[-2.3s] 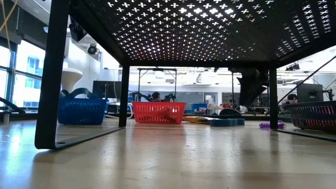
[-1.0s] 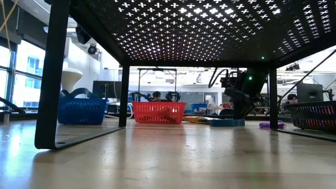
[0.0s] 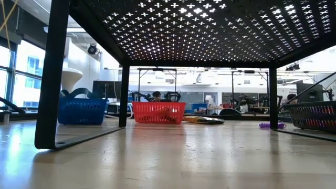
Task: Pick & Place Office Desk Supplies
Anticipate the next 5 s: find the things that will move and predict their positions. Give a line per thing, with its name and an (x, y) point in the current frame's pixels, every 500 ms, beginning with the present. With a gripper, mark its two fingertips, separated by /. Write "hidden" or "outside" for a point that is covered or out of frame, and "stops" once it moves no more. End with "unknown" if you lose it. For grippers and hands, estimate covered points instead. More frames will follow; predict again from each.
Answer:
teal tape dispenser: hidden hidden hidden hidden hidden hidden hidden hidden (102, 50) (99, 63) (95, 78)
left gripper: outside outside outside outside outside outside outside outside (100, 43)/(105, 42) (97, 56)/(102, 55) (93, 73)/(98, 71)

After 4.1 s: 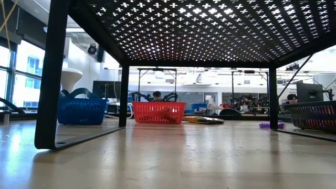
teal tape dispenser: (102, 50) (98, 66) (94, 81) (92, 94) (91, 99) stops
left gripper: (100, 43)/(105, 42) (96, 60)/(101, 58) (93, 76)/(98, 74) (84, 92)/(89, 91) (78, 99)/(86, 98) (80, 95)/(88, 94) (84, 89)/(90, 88) (42, 70)/(47, 67) outside outside outside

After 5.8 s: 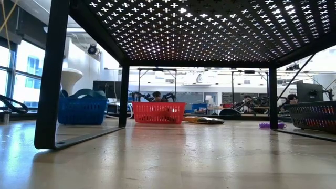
yellow coil keychain: hidden hidden hidden hidden (5, 8) hidden hidden hidden hidden hidden (308, 55)

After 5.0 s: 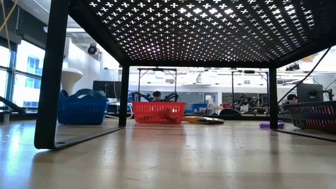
yellow coil keychain: (308, 55) (332, 87) (330, 101) hidden hidden hidden hidden hidden hidden hidden hidden
purple coil keychain: (272, 125) (272, 125) (272, 125) (272, 125) (272, 125) (272, 125) (272, 125) (271, 125) (267, 125) (264, 106) (299, 91)
right gripper: outside outside outside outside (271, 79)/(276, 80) (270, 95)/(275, 95) (269, 110)/(274, 111) (267, 123)/(273, 123) (265, 123)/(269, 124) (264, 104)/(267, 105) (299, 88)/(302, 88)

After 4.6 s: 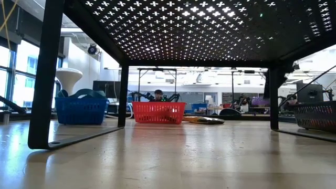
purple coil keychain: (264, 102) (305, 93) (331, 102) hidden hidden hidden hidden hidden hidden hidden hidden
right gripper: (264, 100)/(267, 100) (306, 89)/(309, 89) (334, 94)/(335, 95) (333, 95)/(335, 95) outside outside outside (206, 98)/(217, 100) (202, 110)/(213, 111) (199, 118)/(210, 119) (195, 120)/(207, 120)

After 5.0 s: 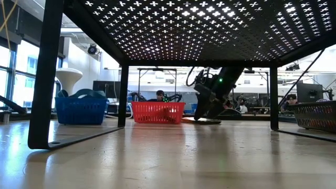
yellow and green crayon box: (201, 121) (199, 121) (197, 120) (196, 120) (204, 117) (204, 101) (186, 94) (169, 87) (157, 87) (156, 94) (159, 98)
red plastic basket: (158, 112) (154, 112) (152, 112) stops
right gripper: (195, 120)/(207, 120) (196, 120)/(203, 119) (196, 120)/(201, 119) (197, 119)/(201, 118) (205, 114)/(208, 112) (203, 96)/(206, 94) (186, 89)/(189, 88) (169, 83)/(172, 82) (158, 82)/(161, 81) (156, 89)/(159, 89) (157, 90)/(160, 91)

